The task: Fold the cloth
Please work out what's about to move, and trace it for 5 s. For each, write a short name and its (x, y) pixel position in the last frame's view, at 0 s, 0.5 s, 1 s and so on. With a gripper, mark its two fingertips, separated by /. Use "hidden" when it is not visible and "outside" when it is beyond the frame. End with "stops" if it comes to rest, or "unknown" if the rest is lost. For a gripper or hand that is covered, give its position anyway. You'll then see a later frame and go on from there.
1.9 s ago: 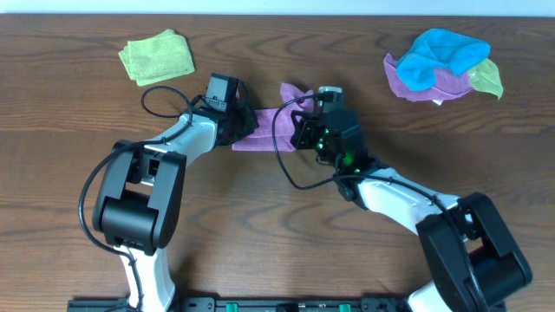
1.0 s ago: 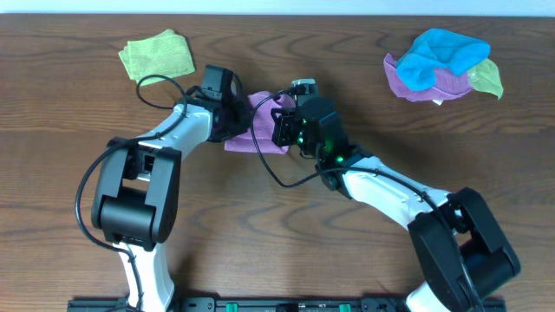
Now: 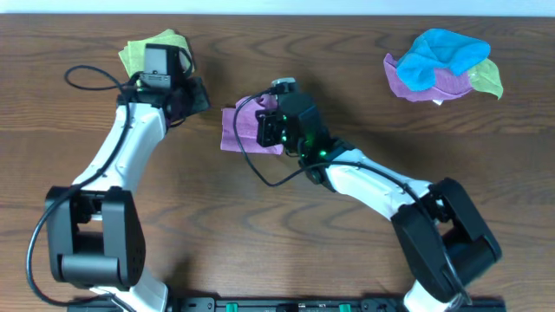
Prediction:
purple cloth: (252, 127) (250, 127) (248, 128) (247, 129) (243, 130) (240, 131) (241, 131) (242, 132) stops
robot's left gripper: (196, 97)/(197, 97) (178, 97)/(178, 97) (172, 97)/(173, 96) (172, 97)/(173, 96) (172, 97)/(173, 96) (172, 96)/(173, 96) (154, 94)/(176, 83) (139, 94)/(173, 76) (146, 98)/(180, 79) (155, 112)/(188, 92) (168, 116)/(198, 96)
robot's right gripper: (255, 114)/(255, 114) (248, 118)/(248, 118) (232, 125)/(232, 125) (228, 132)/(228, 132) (221, 138)/(221, 138) (206, 149)/(223, 142) (201, 152)/(233, 138) (205, 139)/(238, 126) (231, 124)/(266, 113) (300, 120)/(340, 109) (357, 171)/(400, 163)

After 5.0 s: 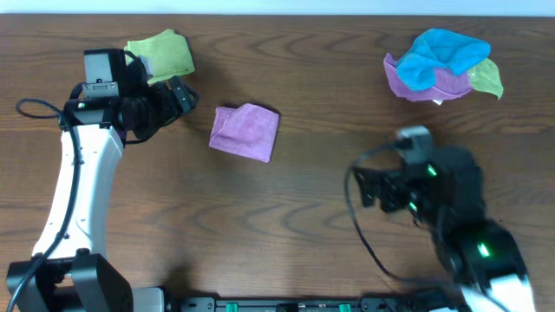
purple cloth: (245, 133) (245, 133) (245, 133) (245, 133) (245, 133) (249, 131) (262, 125) (263, 116) (247, 76) (201, 23) (187, 17)
robot's left gripper: (168, 116)/(198, 96) (182, 133)/(209, 111) (193, 147)/(216, 125) (202, 166)/(218, 141) (213, 161)/(231, 136) (226, 144)/(239, 121) (240, 137)/(243, 131) (248, 117)/(249, 117) (237, 65)/(237, 64) (187, 18)/(187, 17) (176, 11)/(176, 10)
robot's right gripper: (357, 171)/(400, 163) (393, 181)/(441, 179) stops

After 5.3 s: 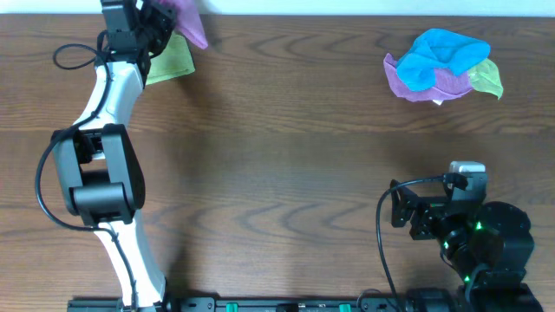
purple cloth: (183, 16) (175, 23) (170, 41) (167, 44) (163, 47) stops
robot's left gripper: (171, 11)/(171, 11) (166, 21)/(167, 20) (156, 42)/(157, 41) (152, 50)/(152, 50) (149, 53)/(150, 53) (135, 67)/(146, 52) (122, 66)/(144, 39) (120, 55)/(148, 31) (123, 30)/(151, 5) (128, 45)/(169, 31) (123, 60)/(173, 54)

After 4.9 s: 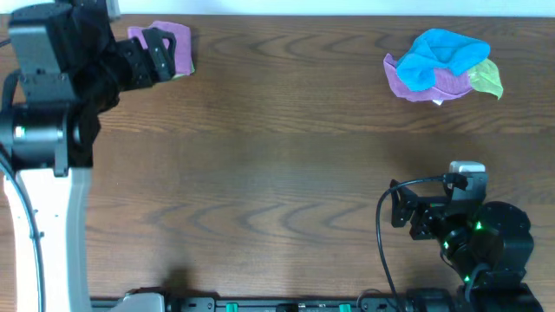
robot's left gripper: (124, 49)/(173, 41) (126, 140)/(176, 138) (136, 192)/(182, 191) (132, 209)/(177, 203) (129, 217)/(174, 212) (133, 224)/(176, 218) stops
robot's right gripper: (393, 182)/(441, 181) (393, 182)/(441, 181) (392, 185)/(439, 184) (390, 195)/(437, 195) (390, 195)/(437, 195) (390, 195)/(437, 195) (390, 195)/(437, 195) (390, 195)/(437, 195) (391, 208)/(439, 206) (387, 209)/(432, 205) (392, 209)/(438, 205)

